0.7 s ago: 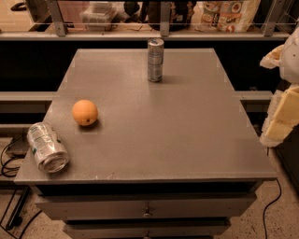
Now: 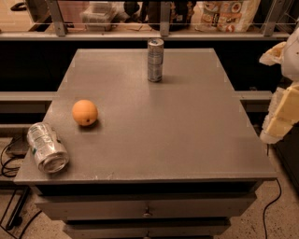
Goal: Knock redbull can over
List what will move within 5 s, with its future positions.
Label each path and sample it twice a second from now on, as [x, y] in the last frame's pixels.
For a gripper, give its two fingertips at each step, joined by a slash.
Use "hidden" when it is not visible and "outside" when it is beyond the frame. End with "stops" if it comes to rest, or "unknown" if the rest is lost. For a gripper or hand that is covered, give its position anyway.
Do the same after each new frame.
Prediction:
slim Red Bull can: [156, 60] [156, 60] [156, 60] [156, 60] [156, 60] [156, 60] [156, 60] [156, 60] [153, 60] [149, 61] [149, 57]
robot gripper: [264, 139]/[261, 61] [247, 125]/[247, 54] [230, 112]/[234, 48] [210, 101]/[218, 45] [183, 96]/[198, 46] [161, 90]/[182, 47] [147, 79]/[173, 44] [142, 75]/[170, 45] [138, 69]/[160, 47] [136, 63]/[149, 49] [138, 60]/[146, 47]

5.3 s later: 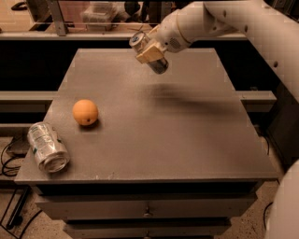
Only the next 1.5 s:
slim Red Bull can: [149, 53] [144, 65] [139, 91] [135, 109]
robot gripper: [138, 59]/[144, 44] [134, 75]/[136, 56] [137, 99]/[131, 69] [140, 115]/[128, 77]

